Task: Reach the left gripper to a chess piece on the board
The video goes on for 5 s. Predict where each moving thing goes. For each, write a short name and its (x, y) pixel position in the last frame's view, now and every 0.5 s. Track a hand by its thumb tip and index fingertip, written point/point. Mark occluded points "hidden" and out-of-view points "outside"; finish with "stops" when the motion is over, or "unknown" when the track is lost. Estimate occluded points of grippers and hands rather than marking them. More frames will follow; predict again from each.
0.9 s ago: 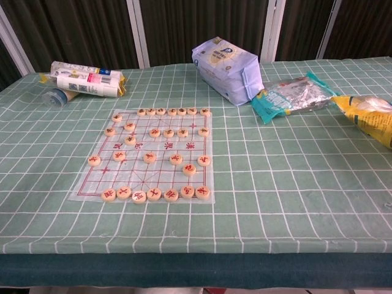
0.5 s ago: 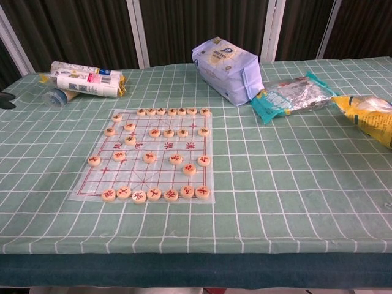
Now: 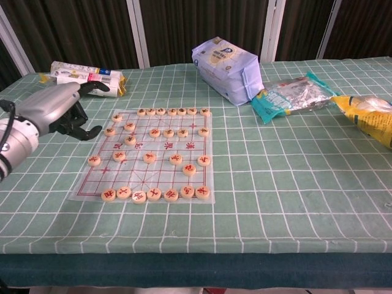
wooden chess piece with red character: (129, 127) (129, 127) (129, 127) (130, 127) (136, 123) (149, 121) (155, 122) (158, 123) stops
left robot hand: (100, 127)/(109, 90) (119, 128)/(123, 111) (125, 130)/(127, 117) (130, 132)/(131, 121) (137, 129)/(137, 117) (150, 128)/(150, 115) (156, 129)/(156, 116) (158, 128)/(158, 116) (158, 127)/(159, 116) outside outside

